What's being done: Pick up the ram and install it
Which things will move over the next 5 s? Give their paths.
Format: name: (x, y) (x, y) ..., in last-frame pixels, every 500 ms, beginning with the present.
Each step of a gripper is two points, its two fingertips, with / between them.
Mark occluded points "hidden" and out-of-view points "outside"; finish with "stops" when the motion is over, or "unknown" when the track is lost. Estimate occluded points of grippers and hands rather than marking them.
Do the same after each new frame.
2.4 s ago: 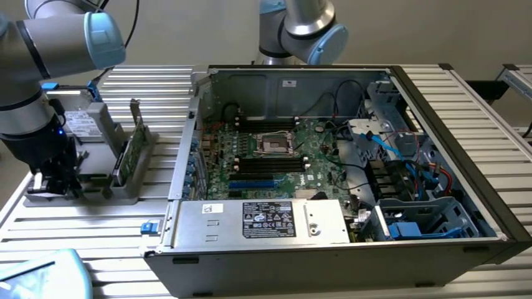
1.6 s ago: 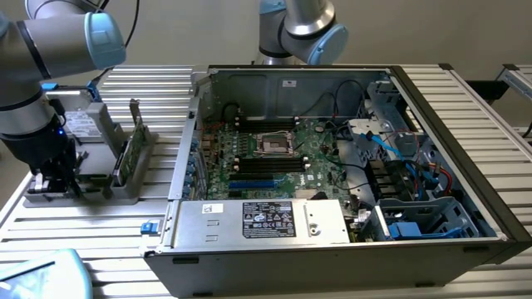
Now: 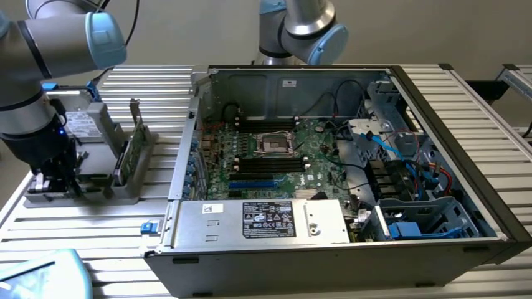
green RAM stick: (67, 192) (68, 191) (68, 190) (68, 190) (67, 188) (66, 186) (64, 184) (61, 180) (58, 177) (55, 174) (51, 171)
gripper: (73, 192)/(72, 194) (73, 191)/(72, 193) (73, 190)/(72, 192) (73, 189)/(72, 191) (72, 188)/(71, 189) (71, 186)/(70, 188) (68, 183)/(68, 185) (66, 180)/(65, 182) (64, 177)/(64, 179) (62, 174)/(62, 176) (60, 171)/(60, 173)

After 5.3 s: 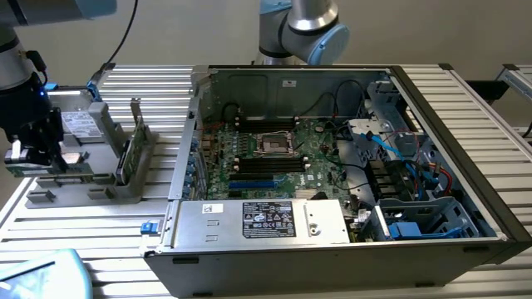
green RAM stick: (49, 169) (47, 166) (45, 162) (42, 158) (47, 154) (52, 151) (57, 147) (62, 143) (69, 140) (77, 137) (86, 134)
gripper: (59, 169)/(58, 171) (57, 165)/(56, 167) (54, 161)/(53, 162) (52, 156)/(51, 158) (54, 153)/(53, 154) (58, 149)/(57, 151) (66, 146)/(65, 148) (73, 143)/(72, 144) (80, 139)/(80, 141) (89, 136)/(88, 138) (98, 133)/(97, 134)

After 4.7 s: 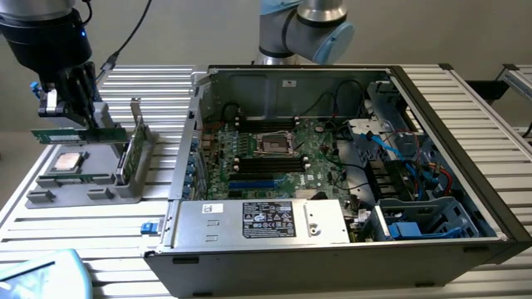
green RAM stick: (80, 136) (90, 133) (102, 130) (116, 129) (129, 127) (144, 125) (160, 124) (176, 123) (192, 123) (208, 122) (225, 121)
gripper: (92, 135)/(91, 136) (102, 132)/(101, 133) (114, 130)/(114, 131) (128, 128)/(128, 130) (143, 126)/(142, 127) (157, 123)/(157, 125) (173, 123)/(173, 124) (189, 122)/(189, 124) (204, 122)/(204, 123) (220, 121)/(220, 123) (235, 121)/(236, 122)

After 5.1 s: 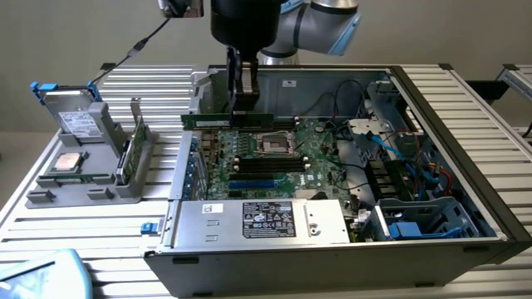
green RAM stick: (228, 121) (243, 123) (258, 126) (270, 129) (274, 133) stops
gripper: (238, 121)/(239, 122) (254, 122)/(254, 123) (268, 125)/(269, 127) (280, 128)/(281, 130) (284, 132)/(285, 134) (285, 134)/(285, 135) (283, 133)/(284, 134) stops

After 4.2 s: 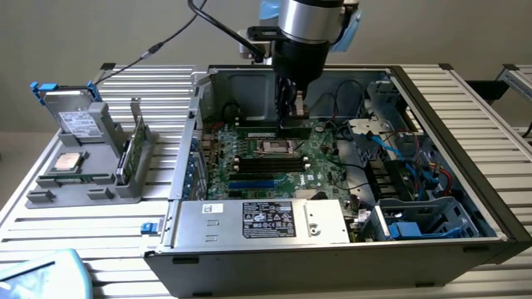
green RAM stick: (274, 134) (273, 136) (273, 138) (273, 140) (272, 142) (272, 144) (272, 146) (272, 148) stops
gripper: (281, 133)/(281, 134) (280, 133)/(280, 135) (280, 136)/(280, 137) (279, 138)/(280, 140) (279, 141)/(279, 142) (279, 143)/(279, 145) (278, 145)/(279, 146) (278, 146)/(279, 148) (278, 149)/(279, 150) stops

